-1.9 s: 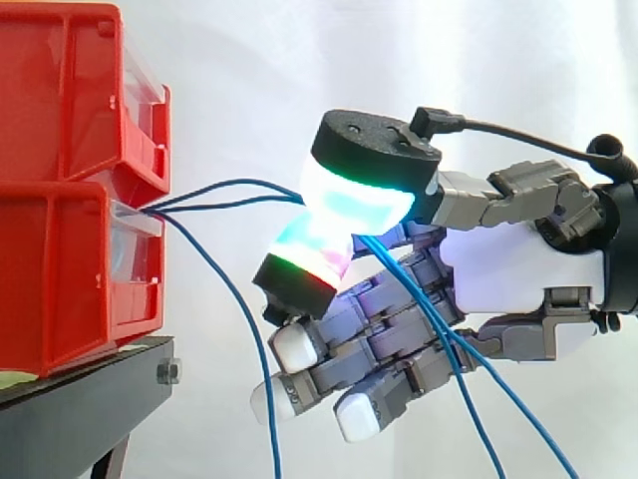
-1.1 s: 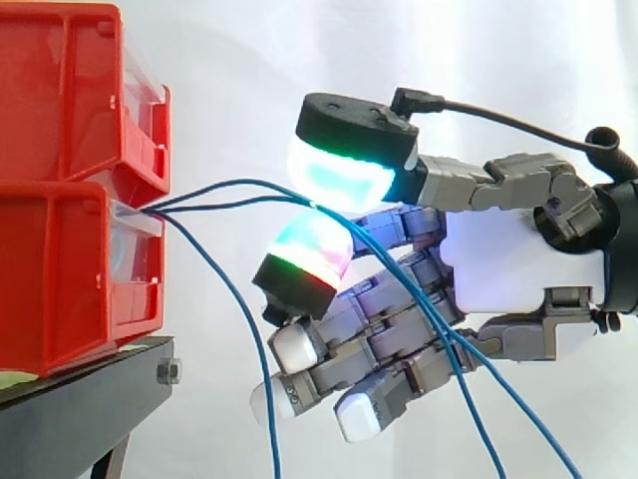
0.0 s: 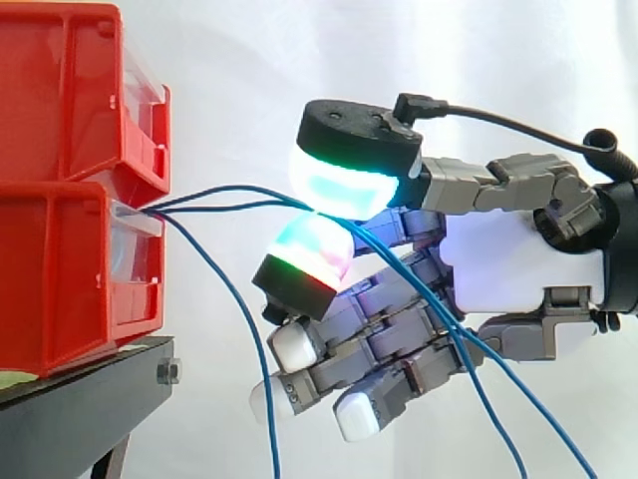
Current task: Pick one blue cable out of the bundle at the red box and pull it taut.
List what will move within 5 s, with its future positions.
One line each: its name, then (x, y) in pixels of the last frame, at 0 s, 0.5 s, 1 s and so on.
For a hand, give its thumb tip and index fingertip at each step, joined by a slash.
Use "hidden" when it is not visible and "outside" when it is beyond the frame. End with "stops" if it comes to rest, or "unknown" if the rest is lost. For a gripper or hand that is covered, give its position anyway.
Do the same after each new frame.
blue cable: (391, 258) (387, 258) (380, 258) (378, 257) (375, 255) (369, 251) stops
five-fingered robot hand: (319, 198)/(319, 232) (318, 202)/(317, 235) (329, 216)/(316, 236) (328, 201)/(315, 233) (326, 186)/(314, 231) (321, 191)/(314, 231) (320, 192)/(316, 230) (322, 200)/(317, 230) (329, 203)/(316, 229) (318, 172)/(316, 229) (318, 183)/(316, 229)

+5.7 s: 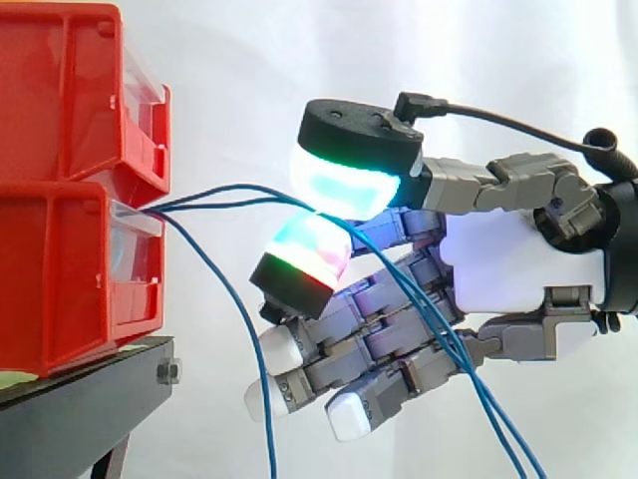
blue cable: (373, 249) (369, 251) (365, 252) (364, 253) (348, 253) (341, 252) (340, 252) (341, 250) (345, 249) stops
blue cable: (372, 251) (368, 252) (364, 253) (363, 254) (349, 255) (342, 255) (341, 255) (342, 254) (344, 251) stops
five-fingered robot hand: (319, 198)/(317, 231) (319, 201)/(315, 232) (318, 204)/(314, 234) (318, 206)/(313, 235) (319, 213)/(304, 234) (320, 218)/(301, 234) (323, 220)/(301, 234) (325, 218)/(305, 233) (330, 216)/(311, 231) (333, 219)/(312, 231) (328, 214)/(312, 230)

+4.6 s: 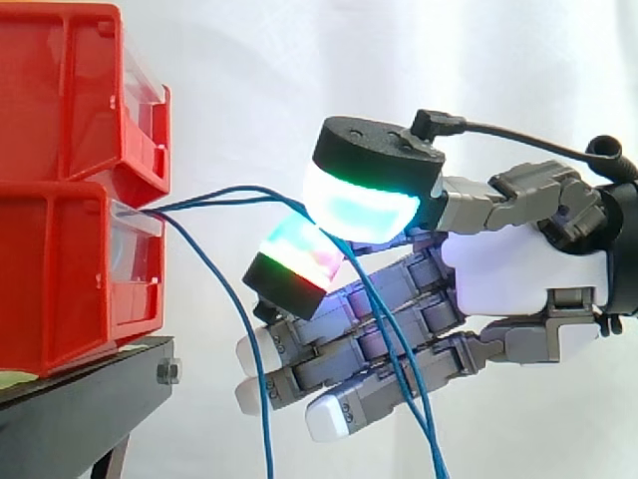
blue cable: (345, 249) (348, 247) (351, 247) (353, 248) (355, 248) (356, 246) (364, 245) (364, 246) (362, 246) (361, 246) (358, 248)
blue cable: (345, 251) (348, 250) (351, 250) (353, 250) (354, 250) (354, 249) (360, 249) (361, 249) (360, 249) stops
five-fingered robot hand: (333, 220)/(312, 232) (327, 212)/(312, 229) (328, 210)/(312, 229) (330, 210)/(313, 229) (330, 210)/(313, 228) (327, 206)/(314, 227) (324, 182)/(316, 225) (326, 182)/(317, 225) (326, 190)/(317, 225) (325, 198)/(317, 226) (332, 212)/(316, 229)

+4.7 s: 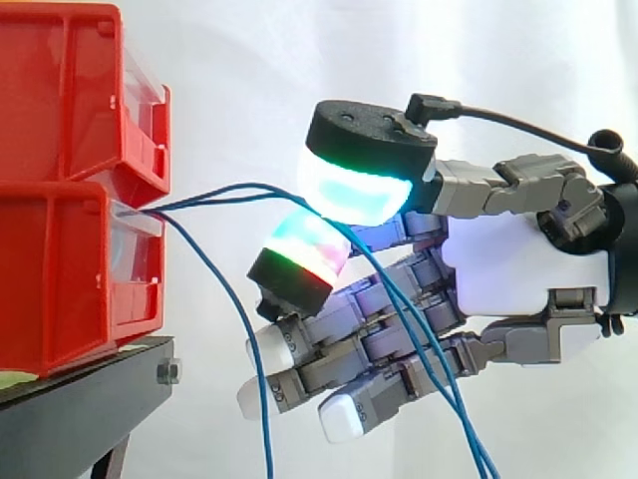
five-fingered robot hand: (325, 202)/(317, 227) (337, 219)/(315, 230) (336, 216)/(316, 228) (328, 199)/(319, 229) (329, 211)/(322, 232) (325, 211)/(318, 232) (330, 189)/(318, 231) (334, 200)/(318, 232) (337, 222)/(319, 235) (327, 186)/(314, 235) (326, 208)/(320, 236)

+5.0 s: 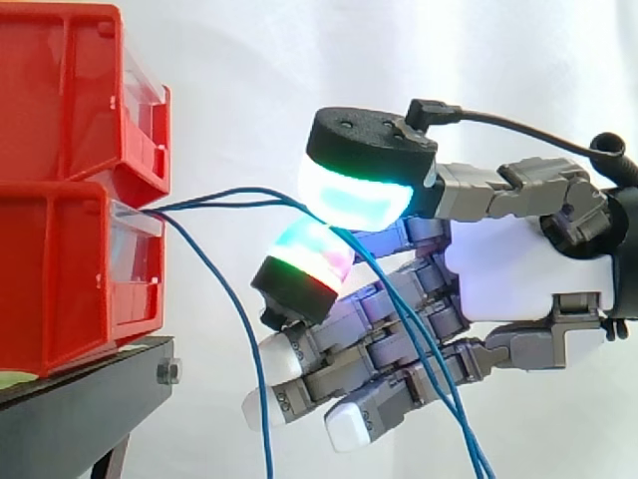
blue cable: (362, 250) (357, 251) (352, 252) (348, 252) (349, 253) (354, 258) (357, 258) (347, 260) (339, 263) (361, 259) (361, 257)
blue cable: (359, 252) (355, 254) (351, 255) (348, 255) (348, 256) (354, 262) (357, 263) (347, 264) (339, 265) (359, 261) (359, 260)
five-fingered robot hand: (326, 208)/(320, 236) (329, 213)/(318, 236) (332, 219)/(316, 236) (334, 223)/(314, 236) (329, 223)/(313, 237) (340, 231)/(317, 241) (339, 229)/(320, 242) (334, 232)/(314, 246) (331, 233)/(307, 249) (335, 209)/(321, 246) (334, 219)/(325, 246)

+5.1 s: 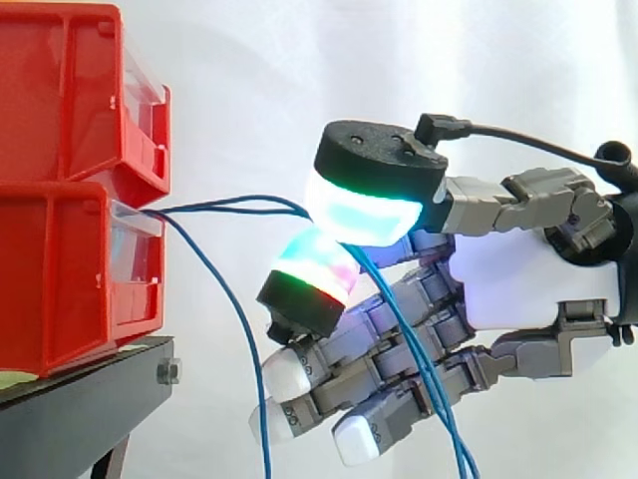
blue cable: (360, 256) (360, 253) (363, 263) (360, 259) (360, 260) (358, 262) (354, 265) (349, 267) stops
five-fingered robot hand: (334, 223)/(325, 246) (329, 217)/(323, 241) (344, 237)/(326, 249) (338, 217)/(322, 247) (326, 218)/(323, 249) (326, 221)/(322, 250) (329, 226)/(322, 252) (332, 229)/(322, 252) (331, 229)/(322, 251) (329, 232)/(321, 252) (328, 234)/(320, 253)

